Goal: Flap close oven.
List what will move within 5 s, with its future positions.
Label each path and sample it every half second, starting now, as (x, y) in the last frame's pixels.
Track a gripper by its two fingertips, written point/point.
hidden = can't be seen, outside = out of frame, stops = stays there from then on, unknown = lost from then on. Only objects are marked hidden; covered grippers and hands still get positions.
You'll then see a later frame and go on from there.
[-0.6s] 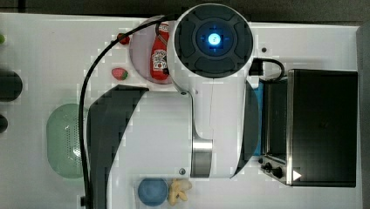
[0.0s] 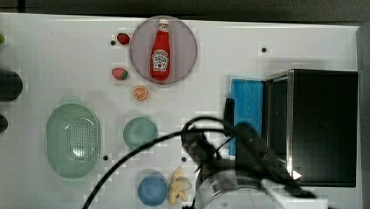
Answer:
blue oven door with black handle: (245, 117) (245, 117) (245, 117) (245, 117) (245, 117) (245, 117) (245, 117) (245, 117) (250, 118) (260, 118) (276, 119)
gripper: (230, 176)/(200, 138) (216, 110)/(192, 83) (219, 115)/(198, 103) (229, 95)/(208, 91) (237, 89)/(220, 92) (235, 91)/(222, 96) (237, 88)/(231, 90) (238, 90)/(233, 91) (246, 88)/(238, 88) (270, 83)/(260, 82) (283, 85)/(270, 84)

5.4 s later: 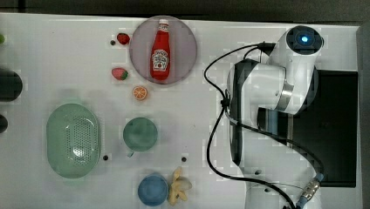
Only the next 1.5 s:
gripper: (282, 85)/(260, 83) (276, 90)/(246, 85) (259, 110)/(222, 84) (231, 126)/(196, 93)

